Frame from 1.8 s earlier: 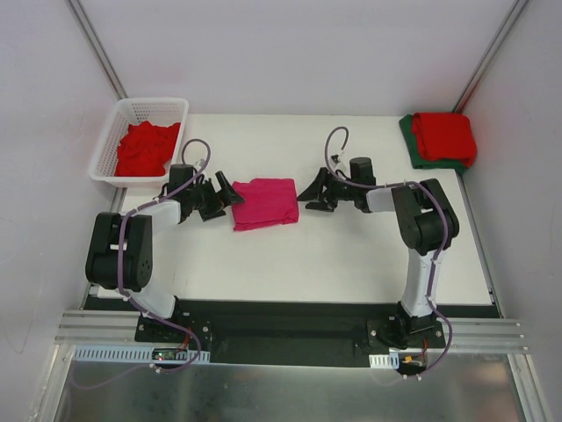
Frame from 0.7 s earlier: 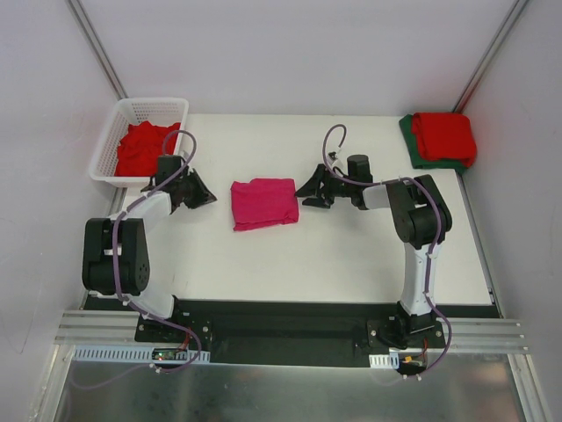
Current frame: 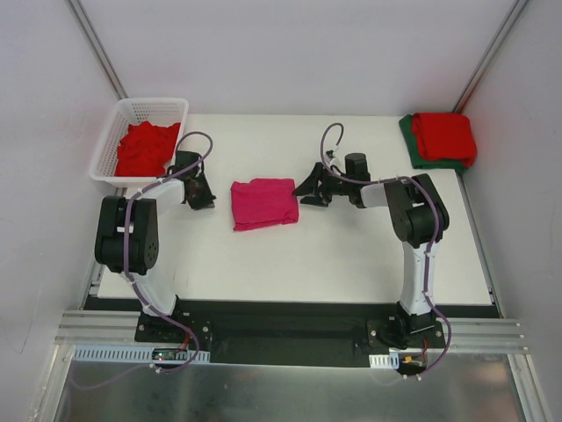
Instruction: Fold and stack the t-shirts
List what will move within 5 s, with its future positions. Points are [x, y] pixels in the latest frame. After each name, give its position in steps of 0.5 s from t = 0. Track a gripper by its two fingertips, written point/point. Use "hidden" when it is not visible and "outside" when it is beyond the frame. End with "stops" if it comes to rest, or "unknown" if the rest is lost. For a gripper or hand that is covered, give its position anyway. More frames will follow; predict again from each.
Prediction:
pink folded t-shirt: [264, 204] [264, 204] [262, 204] [259, 204] [253, 205] [248, 207] [255, 209] [280, 210] [286, 213] [291, 216] [291, 216]
robot's left gripper: [213, 205]/[213, 204] [229, 200]/[229, 200] [233, 199]/[234, 199] [236, 200]/[237, 200] [238, 200]/[238, 199] [238, 200]/[238, 199] [237, 199]/[238, 199] [237, 199]/[237, 199] [234, 200]/[234, 200] [248, 167]/[248, 167] [306, 193]/[306, 193]
robot's right gripper: [292, 193]/[301, 201] [288, 195]/[297, 202] [279, 198]/[288, 205] [271, 199]/[280, 205] [261, 200]/[271, 207] [253, 205]/[261, 211] [263, 215]/[264, 215] [295, 216]/[297, 216] [302, 220]/[318, 223] [313, 211]/[331, 213] [325, 209]/[325, 209]

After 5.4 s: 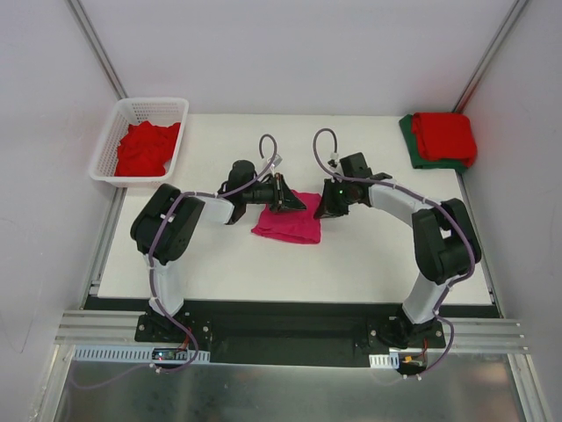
robot's left gripper: [306, 206]/[306, 206] [298, 211]/[298, 210] [292, 218]/[292, 218] [285, 230]/[285, 230] [285, 208]/[286, 207] [268, 253]/[268, 253] [262, 252]/[262, 252] [273, 238]/[273, 238] [276, 227]/[276, 227] [257, 210]/[258, 210] [249, 211]/[250, 211]
robot's right gripper: [315, 216]/[315, 216] [306, 209]/[306, 209] [305, 219]/[305, 219] [305, 222]/[306, 222] [306, 202]/[315, 202] [315, 191]/[315, 191] [324, 188]/[324, 188] [324, 200]/[324, 200] [321, 219]/[321, 219] [308, 247]/[308, 247] [323, 238]/[346, 241]

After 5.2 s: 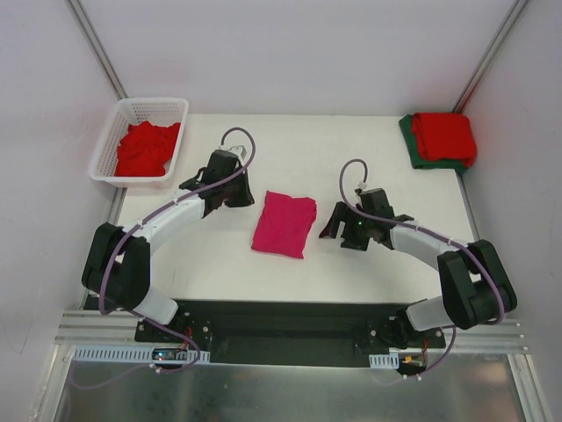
pink folded t-shirt: [284, 224] [284, 224] [284, 224] [284, 225] [283, 226] [280, 226] [276, 227] [276, 228] [278, 228] [301, 189] [340, 133]
robot's left gripper: [253, 201]/[253, 201] [262, 205]/[262, 205] [266, 214]/[266, 214] [267, 220]/[268, 220] [270, 220]/[270, 220] [270, 220]/[270, 220] [270, 220]/[270, 220] [261, 219]/[274, 219] [208, 196]/[238, 193] [202, 206]/[232, 201] [205, 211]/[235, 207]
robot's right gripper: [320, 236]/[341, 244] [306, 223]/[320, 235] [301, 213]/[315, 225] [292, 214]/[307, 226] [280, 219]/[296, 230] [271, 220]/[287, 231] [270, 226]/[280, 232] [275, 232]/[277, 233] [276, 235]/[278, 236] [290, 181]/[292, 182] [337, 138]/[339, 141]

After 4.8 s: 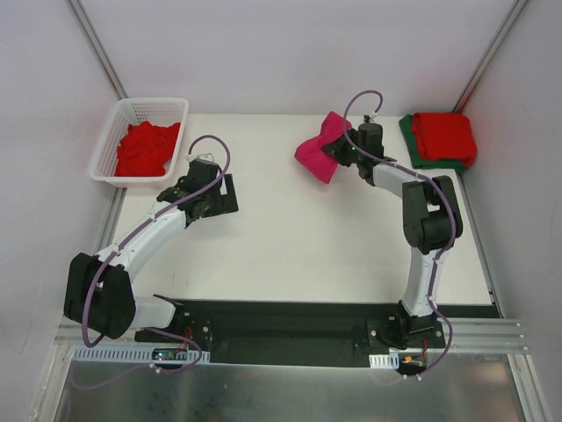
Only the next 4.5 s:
pink folded t-shirt: [324, 148] [374, 101] [430, 101] [447, 109] [447, 120] [445, 122] [442, 126] stops
robot's left gripper: [203, 211]/[234, 206] [206, 216]/[235, 211] [208, 218]/[237, 213] [210, 222]/[239, 218] [214, 220]/[242, 216] [214, 220]/[243, 216] [214, 218]/[243, 214] [210, 213]/[239, 208] [210, 211]/[240, 206] [206, 213]/[235, 207]
robot's right gripper: [323, 149]/[325, 150] [368, 104]/[370, 107] [430, 101]/[431, 104] [441, 110]/[441, 112] [446, 116]/[446, 119] [444, 107]/[447, 126] [444, 132]/[447, 153] [447, 141]/[453, 163] [394, 165]/[417, 180] [372, 213]/[402, 221]

